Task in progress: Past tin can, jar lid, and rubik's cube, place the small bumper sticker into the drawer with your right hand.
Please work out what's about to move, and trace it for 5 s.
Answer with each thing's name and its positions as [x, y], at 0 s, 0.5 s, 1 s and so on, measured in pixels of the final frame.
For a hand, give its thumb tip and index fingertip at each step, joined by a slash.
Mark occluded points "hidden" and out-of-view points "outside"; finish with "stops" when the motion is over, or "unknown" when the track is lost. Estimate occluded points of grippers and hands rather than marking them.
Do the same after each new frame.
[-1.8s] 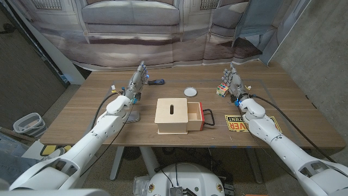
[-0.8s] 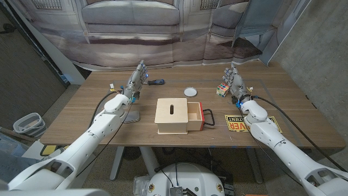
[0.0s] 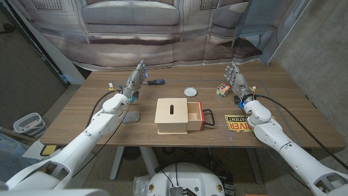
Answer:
right robot hand: [233, 62]/[228, 67] [234, 62]/[229, 66] [237, 62]/[231, 66] [240, 63]/[234, 67] [242, 63]/[236, 67] [244, 63]/[237, 67] [247, 64]/[240, 68] [251, 66]/[244, 69] [254, 68]/[247, 71] [258, 70]/[250, 73] [261, 72]/[253, 74]

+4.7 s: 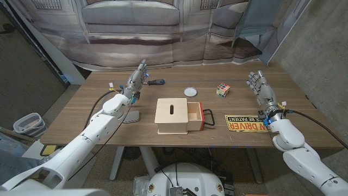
right robot hand: [259, 71]/[251, 73] [262, 73]/[254, 75] [264, 74]/[256, 76] [267, 76]/[258, 78] [270, 79]/[260, 81] [272, 83]/[262, 83] [274, 85]/[264, 86] [276, 89]/[266, 88] [276, 91]/[267, 90] [276, 93]/[268, 92] [274, 95]/[267, 93]

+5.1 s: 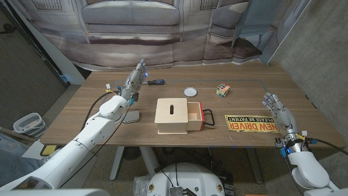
right robot hand: [273, 95]/[267, 93] [269, 95]/[265, 93] [265, 95]/[263, 92] [262, 96]/[263, 93] [259, 98]/[262, 94] [256, 100]/[260, 95] [252, 103]/[258, 95] [249, 105]/[257, 96] [246, 107]/[254, 97] [243, 108]/[252, 99] [242, 110]/[251, 101]

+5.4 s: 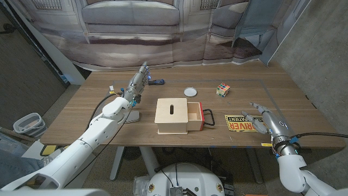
right robot hand: [242, 112]/[250, 102] [241, 117]/[250, 106] [241, 117]/[250, 107] [242, 118]/[252, 107] [243, 119]/[253, 109] [244, 121]/[252, 110] [245, 123]/[254, 111] [245, 124]/[254, 112] [245, 125]/[255, 113] stops

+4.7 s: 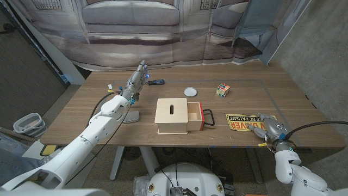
yellow bumper sticker: [253, 123] [253, 122] [253, 121] [252, 121] [251, 120] [250, 117] [250, 114] [249, 112] [249, 109] [247, 107] [245, 104]
right robot hand: [247, 125]/[256, 114] [249, 124]/[256, 113] [250, 123]/[255, 113] [251, 122]/[254, 114] [251, 120]/[252, 112] [252, 116]/[253, 109] [253, 113]/[253, 107] [253, 111]/[253, 104] [253, 109]/[253, 103] [251, 107]/[252, 101] [249, 105]/[250, 98]

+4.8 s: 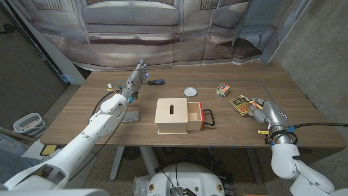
yellow bumper sticker: [246, 105] [244, 103] [241, 101] [238, 99] [234, 97] [231, 95] [226, 94] [219, 93] [213, 91] [208, 91] [202, 91]
right robot hand: [250, 106]/[251, 99] [248, 104]/[249, 97] [246, 102]/[246, 95] [243, 101]/[243, 94] [240, 100]/[240, 92] [236, 98]/[236, 90] [231, 96]/[230, 89] [226, 95]/[224, 87] [220, 94]/[217, 86] [214, 93]/[212, 85] [208, 92]/[207, 85]

